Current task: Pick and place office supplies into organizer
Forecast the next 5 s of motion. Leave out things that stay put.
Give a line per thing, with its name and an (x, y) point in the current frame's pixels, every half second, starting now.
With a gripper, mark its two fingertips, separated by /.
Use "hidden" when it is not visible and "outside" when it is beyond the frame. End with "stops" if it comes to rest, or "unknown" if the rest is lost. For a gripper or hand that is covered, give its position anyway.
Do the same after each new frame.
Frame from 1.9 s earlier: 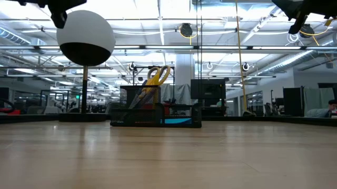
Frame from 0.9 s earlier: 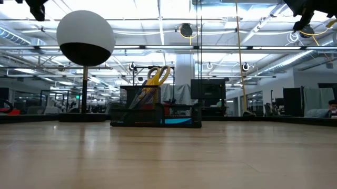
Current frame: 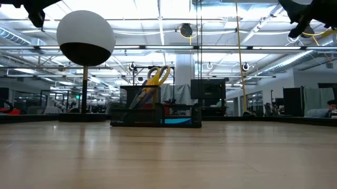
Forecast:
robot's left gripper: outside outside (63, 4)/outside (65, 1)/outside (78, 3)/outside (80, 14)/(76, 8) (83, 25)/(78, 19) (83, 28)/(79, 23) (85, 45)/(81, 41) (85, 53)/(82, 48) (85, 53)/(82, 48)
robot's right gripper: outside/(276, 1) (270, 1)/(266, 12) (263, 18)/(260, 25) (260, 34)/(257, 41) (260, 33)/(258, 40) (260, 34)/(257, 41) (260, 51)/(258, 56) (269, 45)/(262, 51) stops

